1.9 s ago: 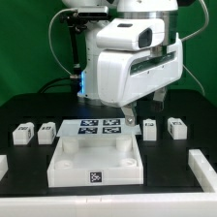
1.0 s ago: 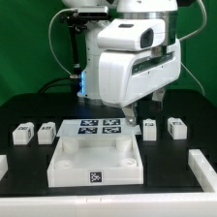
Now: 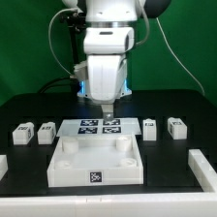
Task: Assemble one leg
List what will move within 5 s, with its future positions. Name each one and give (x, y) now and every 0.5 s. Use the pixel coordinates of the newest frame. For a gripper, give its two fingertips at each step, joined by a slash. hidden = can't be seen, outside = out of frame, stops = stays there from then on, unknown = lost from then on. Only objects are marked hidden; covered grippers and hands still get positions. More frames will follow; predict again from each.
white square tabletop: (96, 160) (96, 160) (96, 160) (94, 161) (88, 164) (92, 165) (111, 168) (128, 171) (144, 174) (150, 175) (150, 175)
robot gripper: (108, 121)/(112, 108) (98, 124)/(106, 112) (99, 138)/(105, 125) (100, 145)/(103, 135) (100, 142)/(101, 138) (103, 142)/(104, 138) (118, 143)/(118, 140) (132, 146)/(131, 142) (146, 149)/(145, 145) (152, 153)/(150, 143) (154, 150)/(155, 138)

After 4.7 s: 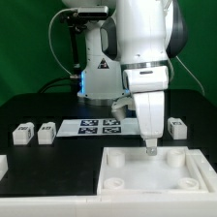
robot gripper: (152, 155)/(150, 142) (156, 147)/(159, 135) (161, 139)/(167, 128) (157, 135)/(184, 124) (158, 133)/(197, 126) (167, 130)/(207, 126) (170, 129)/(208, 128) (167, 126)/(203, 127) (166, 126)/(201, 128) (168, 130)/(200, 132) (173, 131)/(191, 132)

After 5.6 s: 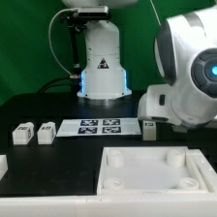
white table leg with tags: (179, 122) (174, 107) (178, 101) (181, 95) (182, 98) (182, 101) (182, 116) (182, 129) (189, 138) (193, 148) (191, 155)
robot gripper: (172, 125)/(188, 126) (167, 109)/(183, 110) (169, 97)/(189, 96) (172, 85)/(195, 83) (171, 85)/(195, 83) (171, 86)/(196, 82) (170, 99)/(196, 94) (170, 112)/(196, 107) (177, 121)/(203, 116) (180, 131)/(208, 126) (179, 138)/(206, 134)

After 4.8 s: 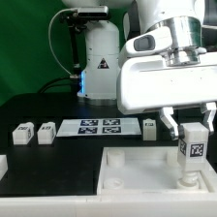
white table leg with tags: (193, 152) (190, 161) (190, 162) (190, 162) (190, 162) (190, 162) (190, 162) (192, 162) (194, 161) (190, 161) (191, 160)
robot gripper: (180, 134)/(207, 129) (177, 145)/(203, 140) (176, 146)/(205, 141) (169, 147)/(212, 140) (166, 145)/(215, 137) (165, 137)/(215, 128) (169, 154)/(215, 146) (175, 155)/(213, 152) (181, 157)/(208, 157) (179, 154)/(202, 159) (185, 152)/(202, 161)

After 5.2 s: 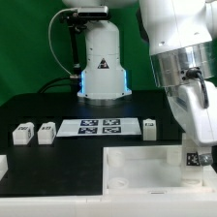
white table leg with tags: (192, 159) (191, 160) (191, 160) (192, 160) (193, 161) (194, 162) (194, 163) stops
robot gripper: (190, 152)/(204, 162) (180, 150)/(215, 159) (178, 150)/(212, 158) (178, 151)/(207, 157) (185, 151)/(202, 158) (187, 150)/(204, 161) (180, 152)/(213, 162) (169, 158)/(215, 158) (172, 157)/(208, 159) (179, 155)/(197, 161) (180, 153)/(196, 163)

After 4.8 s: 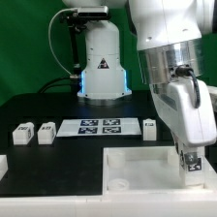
robot gripper: (182, 153)/(191, 162) (175, 152)/(203, 165) (168, 156)/(213, 160) (169, 157)/(214, 157) (178, 155)/(202, 159) (184, 153)/(198, 162) (184, 151)/(200, 168) (174, 154)/(212, 163) (173, 157)/(215, 159) (180, 156)/(209, 160) (181, 154)/(204, 161)

